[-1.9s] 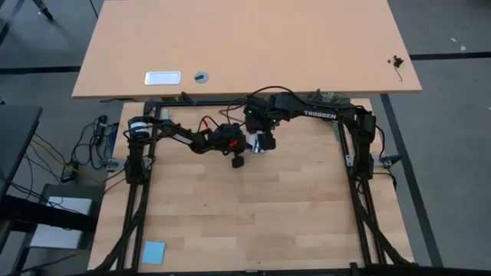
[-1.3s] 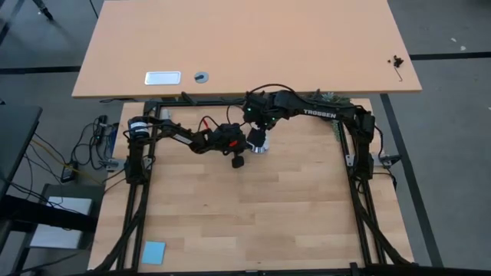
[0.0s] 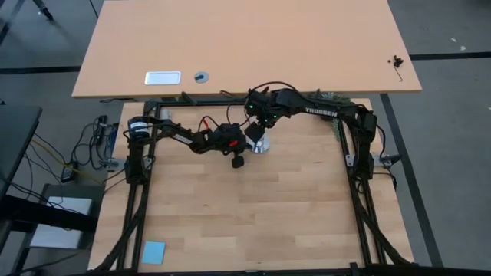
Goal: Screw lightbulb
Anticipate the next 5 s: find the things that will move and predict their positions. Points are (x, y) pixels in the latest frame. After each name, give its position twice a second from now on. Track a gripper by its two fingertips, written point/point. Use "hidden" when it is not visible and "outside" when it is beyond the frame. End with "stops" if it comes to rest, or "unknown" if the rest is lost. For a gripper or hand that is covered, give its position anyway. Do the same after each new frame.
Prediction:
white light bulb: (259, 133) (259, 133) (259, 133) (259, 133) (259, 132) (254, 133) hidden hidden (249, 136) stops
chrome lamp base with socket: (259, 144) (259, 144) (259, 145) (259, 145) (258, 144) (254, 145) (250, 146) stops
robot's right gripper: (254, 134)/(261, 126) (251, 134)/(255, 124) (261, 137)/(258, 126) (256, 135)/(262, 127) (253, 133)/(258, 125) (256, 126)/(257, 122) (246, 137)/(246, 136) (247, 147)/(247, 147) (251, 149)/(251, 149) (258, 149)/(258, 149) (259, 151)/(260, 150)

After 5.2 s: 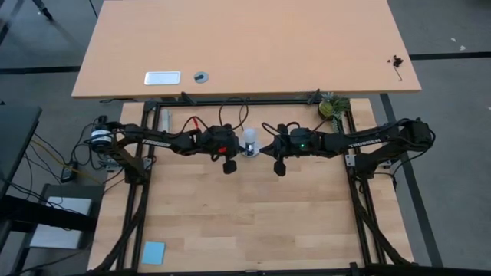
robot's left gripper: (246, 149)/(246, 150) (246, 149)/(246, 149) (246, 149)/(246, 149) (247, 149)/(247, 149) (242, 147)/(242, 147) (238, 150)/(238, 150) (237, 152)/(237, 152) (236, 145)/(236, 145) stops
robot's right gripper: (260, 151)/(260, 150) (258, 150)/(259, 149) (257, 148)/(257, 147) (257, 148)/(257, 147) (257, 148)/(257, 147) (257, 148)/(257, 147) (257, 148)/(257, 147) (259, 144)/(259, 143) (256, 131)/(257, 129) (247, 132)/(251, 124) (243, 133)/(251, 124)

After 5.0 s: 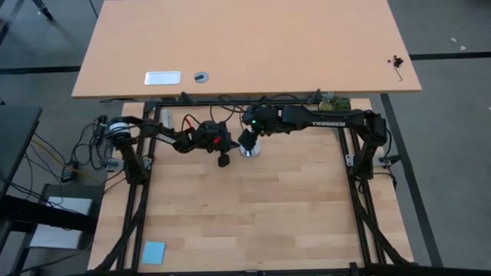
robot's right gripper: (243, 133)/(251, 124) (246, 134)/(255, 125) (244, 139)/(253, 129) (247, 143)/(249, 131) (243, 130)/(250, 121) (244, 133)/(255, 126) (243, 137)/(253, 130) (245, 141)/(244, 128) (242, 133)/(252, 125) (245, 137)/(255, 129) (247, 138)/(246, 126)

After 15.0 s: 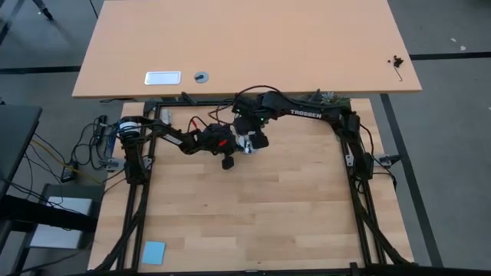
robot's right gripper: (250, 137)/(247, 124) (240, 133)/(250, 121) (240, 135)/(252, 127) (244, 136)/(248, 124) (240, 134)/(242, 120) (238, 133)/(251, 125) (244, 133)/(254, 124) (245, 136)/(245, 124) (235, 133)/(246, 123) (242, 134)/(255, 126) (242, 140)/(245, 127)

